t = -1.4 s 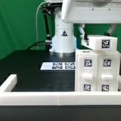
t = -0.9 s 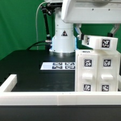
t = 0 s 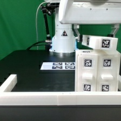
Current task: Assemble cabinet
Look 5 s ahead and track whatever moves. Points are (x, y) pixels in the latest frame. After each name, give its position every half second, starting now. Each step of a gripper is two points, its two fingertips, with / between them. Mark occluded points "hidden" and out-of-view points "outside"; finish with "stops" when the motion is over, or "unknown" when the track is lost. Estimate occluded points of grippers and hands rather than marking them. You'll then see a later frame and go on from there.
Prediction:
white cabinet top block: (99, 42) (100, 42) (100, 42) (100, 42) (99, 42) (101, 42) (106, 42) (109, 41) (106, 42) (104, 43) (104, 43)
white cabinet body with doors: (97, 73) (98, 73) (98, 73) (98, 73) (99, 72) (102, 72) (105, 73) (107, 72) (105, 73) (104, 74) (104, 74)
gripper: (82, 41)/(108, 40) (85, 41)/(111, 41) (89, 42)/(108, 41) (89, 41)/(109, 41) (88, 41)/(108, 42) (93, 42)/(111, 42) (99, 41)/(113, 41) (105, 41)/(112, 41) (108, 41)/(112, 41) (109, 35)/(116, 33) (106, 35)/outside

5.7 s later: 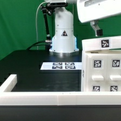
white cabinet body with doors: (104, 74) (104, 74) (104, 74) (104, 74) (104, 74) (104, 74) (103, 73) (102, 73) (101, 72) (102, 72) (103, 72)
gripper: (101, 35)/outside (99, 36)/outside (99, 35)/outside (100, 35)/outside (106, 38)/(115, 36) (115, 43)/(112, 41) (114, 46)/(112, 44) (111, 46)/(110, 44) (107, 46)/(113, 44) (103, 46)/(116, 44) (101, 45)/(118, 45)

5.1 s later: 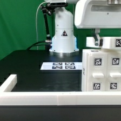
white cabinet top block: (106, 43) (108, 42) (110, 42) (111, 42) (111, 42) (109, 43) (105, 44) (102, 45) stops
white cabinet body with doors: (104, 72) (105, 71) (106, 71) (107, 71) (107, 71) (107, 72) (104, 73) (102, 74) stops
gripper: (101, 45)/(118, 45) (98, 45)/(119, 45) (98, 44)/(118, 44) (99, 44)/(117, 44) (100, 44)/(113, 44) (103, 45)/(106, 45) (107, 44)/(104, 45) (109, 44)/(106, 46) (111, 35)/(112, 34) (109, 34)/(120, 33) (108, 34)/outside

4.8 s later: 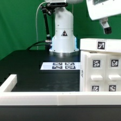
white cabinet top block: (102, 45) (102, 45) (102, 45) (102, 45) (102, 45) (102, 45) (103, 45) (105, 45) (107, 45) (109, 44) (109, 44)
white cabinet body with doors: (102, 74) (102, 74) (102, 74) (102, 74) (102, 74) (102, 74) (104, 73) (105, 73) (105, 73) (106, 72) (106, 72)
gripper: (109, 34)/outside (106, 35)/outside (102, 36)/outside (100, 37)/outside (105, 39)/(120, 36) (107, 43)/(118, 40) (107, 45)/(117, 42) (107, 45)/(116, 43) (103, 45)/(119, 43) (101, 44)/outside (98, 44)/(120, 43)

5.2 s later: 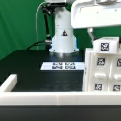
white cabinet top block: (108, 45) (108, 45) (108, 46) (108, 46) (108, 46) (107, 46) (106, 47) stops
gripper: (98, 44)/(119, 43) (97, 43)/(116, 43) (98, 44)/(111, 44) (100, 44)/(105, 44) (105, 43)/(102, 44) (106, 43)/(101, 44) (107, 42)/(102, 42) (109, 38)/(105, 37) (103, 38)/(113, 35) (95, 40)/(118, 36) (90, 40)/(120, 36)

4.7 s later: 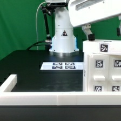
gripper: (93, 40)/(119, 35) (89, 41)/(120, 36) (87, 41)/(116, 37) (89, 40)/(113, 38) (101, 38)/(115, 37) (106, 42)/(115, 40) (106, 42)/(119, 40) (104, 42)/outside (103, 42)/outside (104, 48)/outside (106, 48)/(120, 46)

